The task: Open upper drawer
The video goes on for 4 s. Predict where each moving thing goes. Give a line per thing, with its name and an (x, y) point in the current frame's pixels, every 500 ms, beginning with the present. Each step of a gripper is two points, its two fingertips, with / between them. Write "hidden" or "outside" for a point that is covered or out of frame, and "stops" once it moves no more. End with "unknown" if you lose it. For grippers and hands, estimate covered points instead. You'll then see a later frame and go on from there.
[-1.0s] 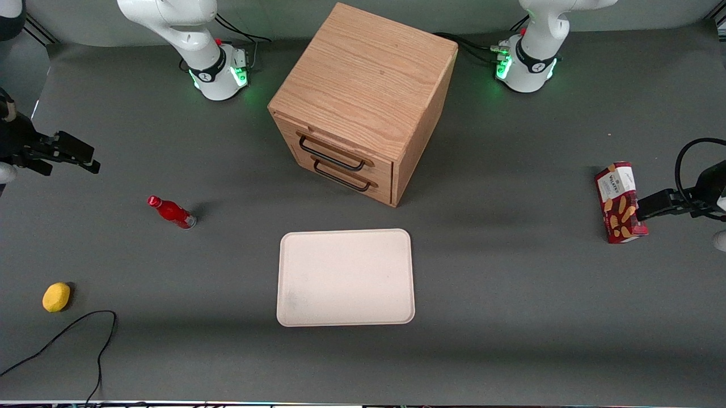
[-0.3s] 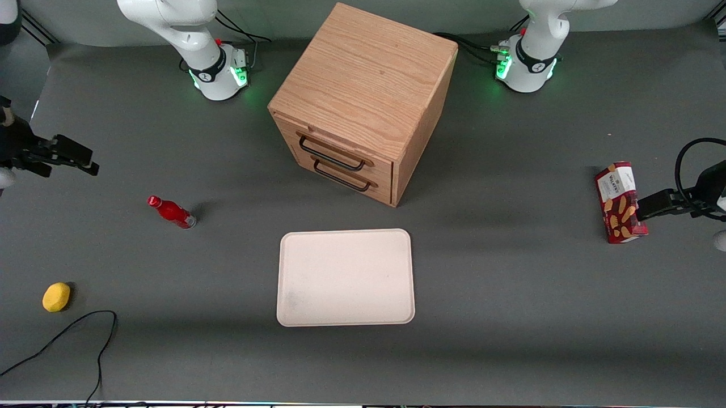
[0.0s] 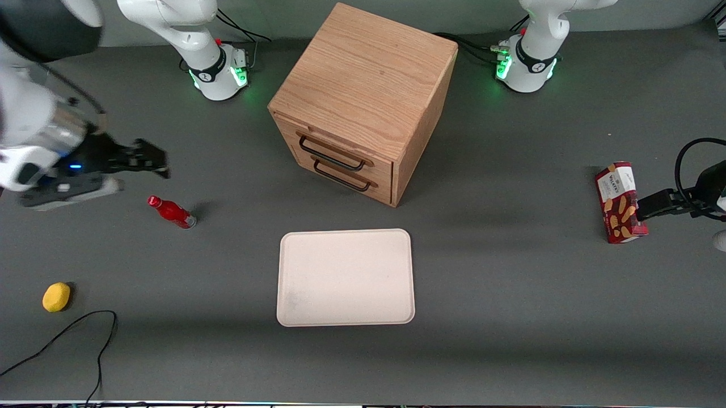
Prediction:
wooden upper drawer with black handle: (351, 112) (351, 112) (351, 112) (351, 112) (348, 117) (339, 135) (321, 172) (316, 182) (314, 184)
gripper: (125, 186)/(168, 175) (260, 177)/(288, 144) (300, 177)/(319, 142) (312, 188)/(329, 155) (316, 192)/(332, 161) (298, 217)/(316, 185) (268, 258)/(292, 227) (261, 267)/(286, 237) (246, 251)/(271, 219)

